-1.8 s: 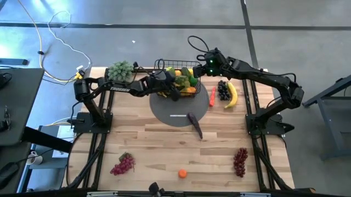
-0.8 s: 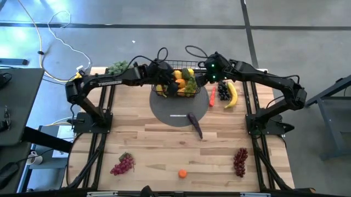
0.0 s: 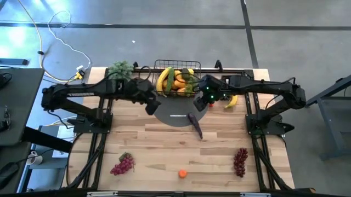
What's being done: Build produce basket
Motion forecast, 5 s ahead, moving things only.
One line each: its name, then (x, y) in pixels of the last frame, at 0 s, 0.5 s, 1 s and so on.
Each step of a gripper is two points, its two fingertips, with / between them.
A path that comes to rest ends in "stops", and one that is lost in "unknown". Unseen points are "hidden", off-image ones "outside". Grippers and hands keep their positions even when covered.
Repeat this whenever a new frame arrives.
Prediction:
purple eggplant: (195, 124) (195, 124) (196, 124) (196, 124) (193, 123) (183, 120) (176, 106) (171, 83) stops
robot's left gripper: (156, 96)/(161, 102) (151, 99)/(155, 105) (151, 99)/(155, 105) (151, 99)/(155, 105) (151, 98)/(155, 105) (147, 91)/(152, 98) (144, 84)/(149, 90) (142, 77)/(148, 84) (138, 72)/(145, 79) stops
robot's right gripper: (195, 105)/(200, 101) (196, 113)/(202, 110) (193, 120)/(198, 117) (192, 123)/(198, 120) (194, 125)/(197, 123) (184, 123)/(186, 122) (169, 103)/(171, 102) (167, 71)/(170, 71) (169, 72)/(172, 71) (170, 77)/(173, 76) (169, 77)/(175, 77)

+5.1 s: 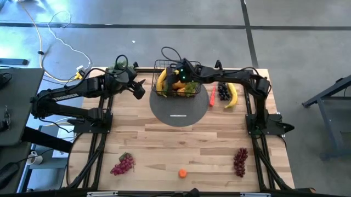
purple grape bunch with leaf: (123, 165) (123, 165) (123, 165) (123, 165) (123, 165) (123, 165) (123, 165) (123, 165) (123, 165) (124, 169) (144, 152)
robot's left gripper: (138, 72)/(145, 79) (138, 74)/(144, 82) (137, 75)/(143, 82) (139, 89)/(144, 96) (137, 109)/(142, 116) (133, 134)/(138, 140) (123, 152)/(129, 158) (119, 161)/(126, 167) (118, 162)/(125, 167) (126, 168)/(128, 168) (147, 157)/(147, 157)
robot's right gripper: (170, 77)/(176, 76) (174, 79)/(180, 77) (176, 96)/(182, 93) (183, 109)/(188, 105) (196, 112)/(202, 107) (201, 113)/(206, 108) (203, 113)/(208, 107) (204, 113)/(208, 106) (206, 113)/(209, 106) (209, 106)/(212, 99) (215, 94)/(219, 87)

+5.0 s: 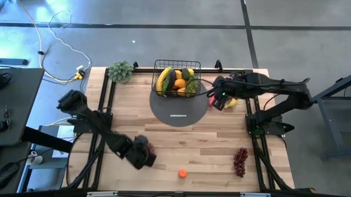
purple grape bunch with leaf: (144, 152) (160, 120) (172, 96) (176, 78) (180, 77) (181, 81) (182, 82) stops
robot's left gripper: (147, 157)/(147, 157) (164, 126)/(164, 126) (175, 101)/(175, 101) (180, 77)/(180, 77) (183, 79)/(183, 79) (183, 83)/(183, 83) (183, 82)/(184, 86) (178, 83)/(182, 89) (177, 78)/(180, 84) (171, 69)/(174, 76) (167, 65)/(171, 73)
robot's right gripper: (215, 94)/(219, 87) (215, 86)/(220, 80) (213, 82)/(219, 77) (213, 80)/(220, 77) (213, 79)/(220, 76) (212, 84)/(219, 82) (213, 90)/(220, 88) (214, 90)/(222, 89) (218, 90)/(226, 89) (227, 84)/(235, 83) (236, 75)/(244, 73)

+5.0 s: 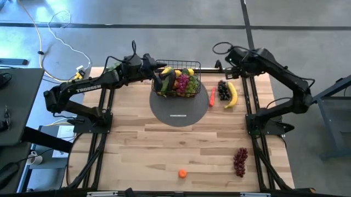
yellow banana: (233, 95) (233, 95) (233, 95) (233, 96) (234, 98) (230, 96) (225, 92) (217, 91) (200, 103) (193, 114) (193, 117)
robot's left gripper: (167, 65)/(171, 73) (166, 65)/(170, 72) (165, 62)/(169, 70) (164, 62)/(169, 69) (164, 62)/(169, 69) (164, 66)/(168, 73) (165, 69)/(169, 76) (168, 78)/(171, 82) (171, 88)/(174, 89) (172, 105)/(175, 106) (182, 115)/(185, 115)
robot's right gripper: (236, 75)/(244, 73) (233, 85)/(240, 84) (231, 92)/(238, 92) (232, 98)/(239, 98) (232, 104)/(237, 104) (235, 103)/(238, 103) (232, 98)/(235, 99) (221, 97)/(224, 96) (210, 107)/(212, 104) (201, 114)/(201, 110) (201, 115)/(201, 111)

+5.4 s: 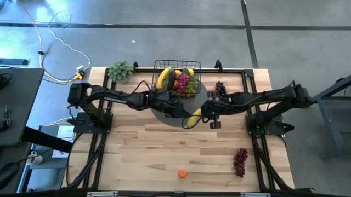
yellow banana: (195, 118) (193, 117) (190, 117) (188, 117) (188, 117) (188, 113) (187, 99) (177, 78) (167, 69) (159, 72) (159, 71)
robot's left gripper: (187, 117)/(191, 117) (189, 117)/(192, 117) (188, 115)/(192, 114) (189, 116)/(192, 115) (190, 116)/(191, 116) (190, 113)/(191, 113) (189, 102)/(190, 102) (181, 79)/(183, 79) (163, 72)/(164, 73) (156, 76)/(158, 76) (158, 75)/(160, 76)
robot's right gripper: (205, 112)/(204, 108) (204, 112)/(204, 108) (201, 112)/(201, 108) (199, 112)/(198, 108) (199, 112)/(199, 106) (200, 115)/(201, 106) (199, 104)/(202, 96) (196, 86)/(201, 79) (199, 72)/(205, 65) stops

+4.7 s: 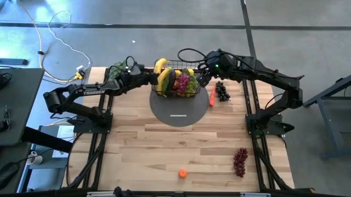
yellow banana: (158, 71) (159, 71) (160, 76) stops
robot's left gripper: (156, 75)/(159, 75) (157, 74)/(160, 75) (156, 74)/(161, 76) (154, 71)/(159, 72) (152, 65)/(156, 68) stops
robot's right gripper: (200, 71)/(206, 65) (200, 70)/(206, 65) (199, 70)/(206, 65) (201, 71)/(208, 67) (210, 77)/(218, 75) (218, 88)/(226, 86) (218, 87)/(225, 85) (219, 94)/(226, 92) (220, 96)/(226, 96) (222, 96)/(223, 96) (220, 89)/(220, 89)

